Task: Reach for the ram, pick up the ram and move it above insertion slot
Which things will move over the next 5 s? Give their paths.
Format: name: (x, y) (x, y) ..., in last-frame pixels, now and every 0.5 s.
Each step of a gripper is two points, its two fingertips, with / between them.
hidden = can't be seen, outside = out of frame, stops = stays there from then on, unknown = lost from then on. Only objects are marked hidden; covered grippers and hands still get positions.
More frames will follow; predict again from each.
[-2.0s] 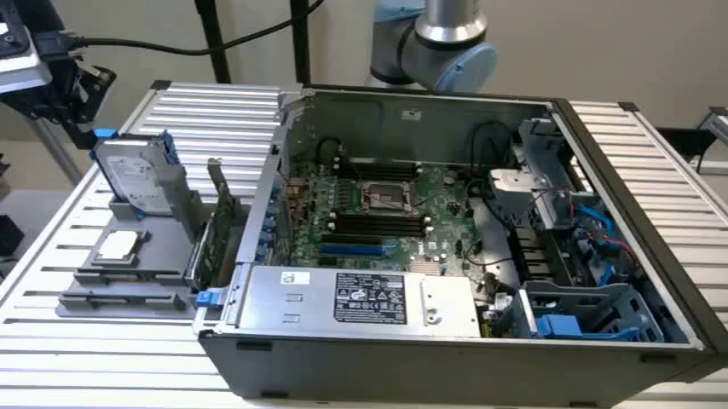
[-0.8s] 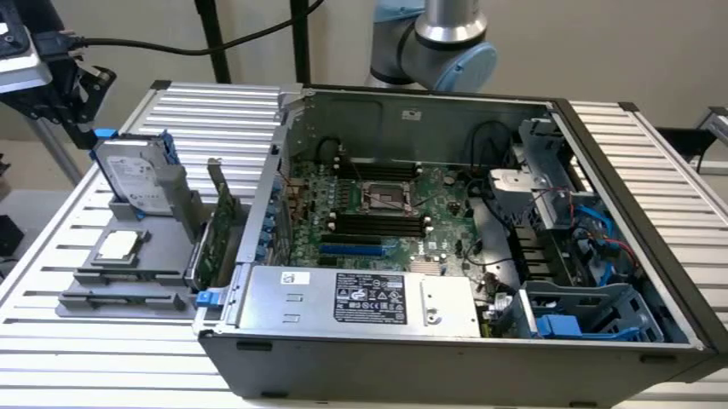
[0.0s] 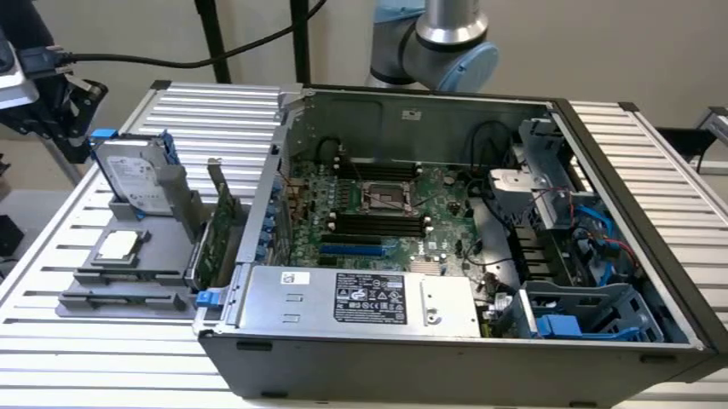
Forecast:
gripper: (87, 158)/(86, 158) (83, 174)/(82, 174) (88, 187)/(87, 187) (95, 198)/(95, 198) (100, 207)/(100, 207) (99, 215)/(99, 215) (96, 223)/(95, 223) stops

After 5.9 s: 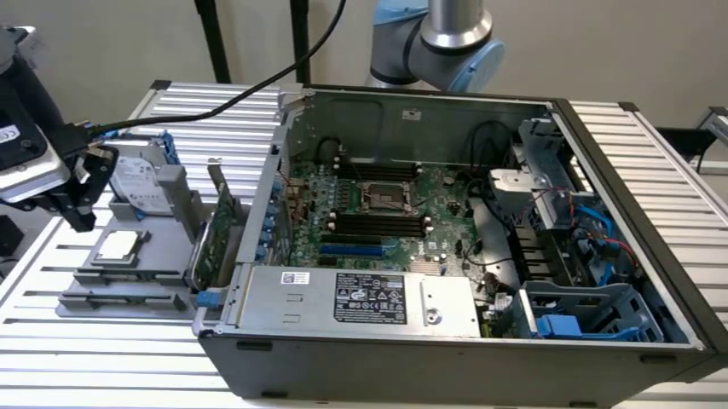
gripper: (94, 227)/(94, 227) (94, 228)/(94, 228) (95, 230)/(95, 230) (97, 232)/(96, 233) (98, 235)/(97, 235) (99, 238)/(99, 238) (100, 241)/(100, 241) (102, 243)/(101, 244) (103, 246)/(102, 246) stops

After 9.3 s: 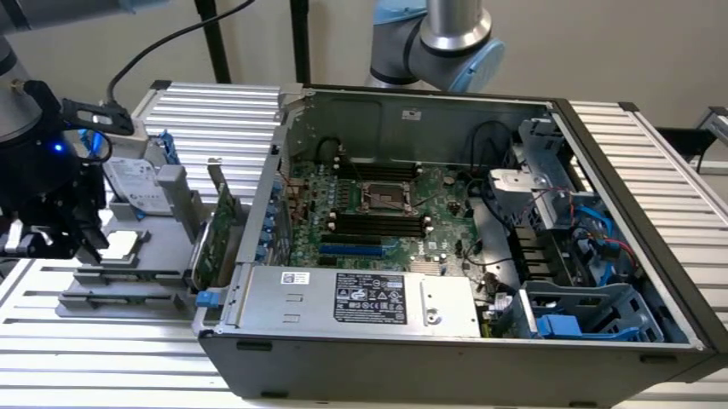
gripper: (103, 253)/(99, 261) (106, 247)/(95, 268) (110, 251)/(97, 275) (112, 257)/(100, 281) (113, 264)/(102, 288) (115, 271)/(104, 296) (117, 277)/(106, 302) (119, 281)/(109, 306) (120, 285)/(110, 310) (121, 289)/(111, 313) (124, 291)/(115, 315)

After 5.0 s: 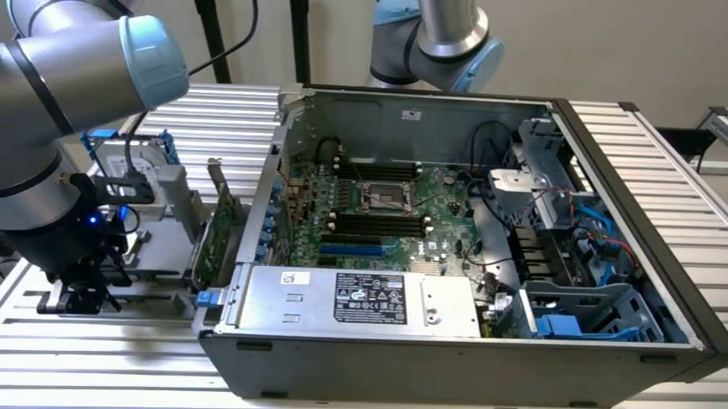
gripper: (124, 291)/(115, 315) (125, 292)/(116, 316) (126, 293)/(116, 316) (127, 293)/(118, 317) (129, 294)/(120, 316) (130, 297)/(123, 314) (130, 301)/(125, 311) (129, 304)/(127, 308) stops

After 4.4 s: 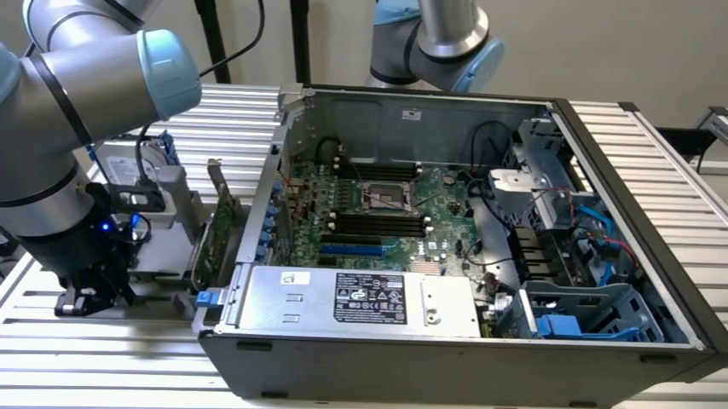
green RAM stick: (121, 300) (121, 300) (121, 299) (118, 297) (113, 291) (106, 281) (100, 271) (96, 260) (93, 248) (93, 235) (94, 222)
gripper: (128, 306)/(127, 309) (128, 306)/(126, 309) (128, 306)/(127, 309) (126, 304)/(125, 306) (120, 296)/(119, 299) (114, 286)/(113, 288) (111, 275)/(110, 278) (110, 263)/(108, 266) (108, 250)/(107, 253) (108, 237)/(106, 240) (112, 222)/(110, 225)

